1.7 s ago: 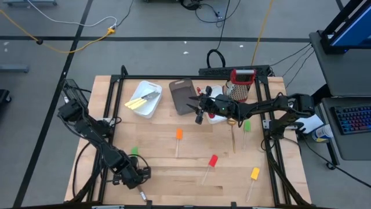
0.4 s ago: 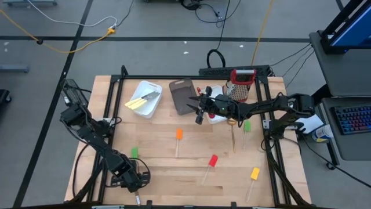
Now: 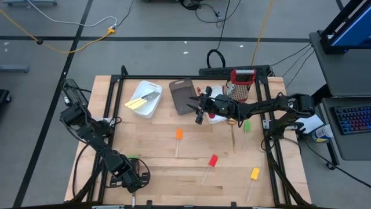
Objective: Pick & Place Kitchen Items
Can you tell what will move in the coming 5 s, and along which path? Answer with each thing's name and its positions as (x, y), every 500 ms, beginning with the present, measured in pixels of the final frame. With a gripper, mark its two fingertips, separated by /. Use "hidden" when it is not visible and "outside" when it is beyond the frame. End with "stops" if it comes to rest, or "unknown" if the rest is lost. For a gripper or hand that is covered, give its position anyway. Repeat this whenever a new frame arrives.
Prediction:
wooden spoon with white tip: (133, 187) (136, 170) (146, 152) (158, 132) (168, 121) (178, 117) (185, 114) stops
green silicone spatula: (131, 164) (134, 156) hidden (141, 153) stops
robot's left gripper: (131, 185)/(132, 185) (134, 173)/(135, 173) (145, 157)/(145, 157) (159, 128)/(159, 129) (176, 114)/(176, 114) (184, 109)/(184, 109) (187, 108)/(186, 108) stops
robot's right gripper: (187, 103)/(189, 98) (187, 103)/(189, 98) (187, 105)/(189, 99) (189, 114)/(191, 110) (192, 110)/(194, 106) (189, 109)/(190, 106) (187, 112)/(188, 109) (183, 113)/(184, 109) stops

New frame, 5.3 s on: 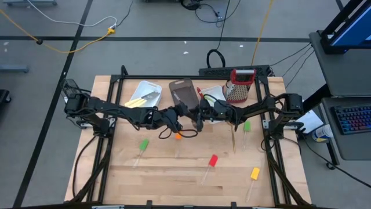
wooden spoon with white tip: (186, 111) (187, 110) (197, 100) (203, 97) (206, 100) stops
robot's left gripper: (187, 107)/(186, 107) (187, 106)/(186, 108) (182, 101)/(181, 103) (177, 104)/(177, 107) (172, 93)/(172, 96) (171, 92)/(171, 95) (169, 94)/(169, 97) (170, 99)/(171, 102) (168, 95)/(169, 98) (171, 93)/(172, 96) (173, 91)/(175, 94)
robot's right gripper: (184, 112)/(184, 111) (185, 109)/(185, 109) (192, 100)/(192, 99) (207, 95)/(207, 95) (205, 101)/(206, 100) (205, 100)/(207, 98) (208, 102)/(210, 98) (212, 128)/(214, 123) (230, 133)/(234, 129) (229, 131)/(232, 128) (233, 129)/(235, 127)

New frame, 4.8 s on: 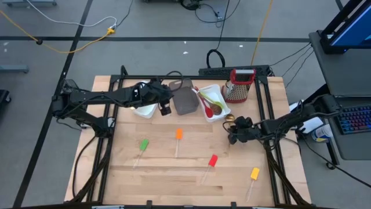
gold metal spoon: (230, 132) (233, 131) (235, 130) (234, 127) (229, 123) (219, 118) (214, 110) (214, 104) stops
robot's right gripper: (230, 129)/(232, 127) (237, 129)/(239, 127) (237, 128)/(239, 126) (236, 122)/(236, 122) (228, 118)/(228, 118) (215, 108)/(215, 108) (206, 104)/(206, 103) (207, 103)/(206, 103) (208, 106)/(207, 106) (205, 105)/(204, 104) (198, 97)/(197, 95)

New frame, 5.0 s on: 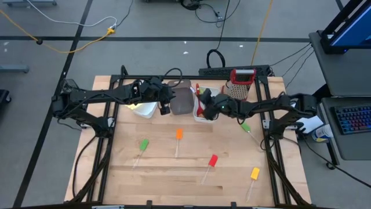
robot's left gripper: (175, 92)/(176, 96) (174, 93)/(174, 97) (173, 95)/(173, 98) (163, 108)/(163, 111) (155, 120)/(156, 123) (148, 123)/(150, 126) (137, 134)/(140, 136) (143, 140)/(145, 142) (144, 137)/(146, 140) (143, 136)/(146, 141) (141, 140)/(146, 146)
robot's right gripper: (198, 97)/(197, 95) (196, 108)/(196, 105) (197, 122)/(198, 116) (195, 131)/(195, 124) (194, 130)/(195, 124) (194, 129)/(195, 123) (194, 126)/(195, 119) (194, 125)/(195, 118) (194, 125)/(195, 118) (194, 128)/(194, 121) (194, 130)/(194, 124)

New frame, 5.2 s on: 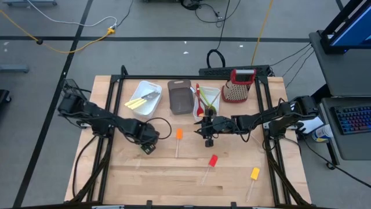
green silicone spatula: (141, 154) (142, 150) (144, 144) (149, 135) (160, 122) (169, 109) (176, 101) (179, 100) stops
robot's left gripper: (142, 140)/(146, 146) (145, 143)/(146, 144) (153, 140)/(154, 140) (164, 134)/(164, 134) (173, 122)/(173, 122) (178, 103)/(178, 103) (184, 90)/(184, 90) (187, 86)/(187, 86) (183, 87)/(183, 88) stops
robot's right gripper: (194, 130)/(194, 124) (193, 130)/(193, 123) (192, 130)/(193, 123) (192, 132)/(192, 126) (192, 139)/(191, 132) (191, 139)/(191, 133) (190, 133)/(191, 127) stops

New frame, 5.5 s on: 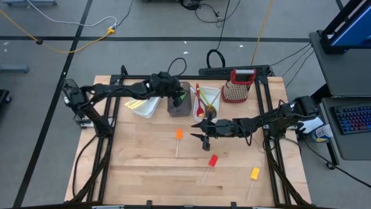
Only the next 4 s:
robot's left gripper: (183, 89)/(185, 93) (184, 108)/(186, 112) (180, 125)/(182, 129) (176, 126)/(179, 130) (174, 128)/(177, 131) (177, 130)/(181, 135) (179, 129)/(182, 133) (183, 134)/(183, 134) (184, 132)/(184, 132)

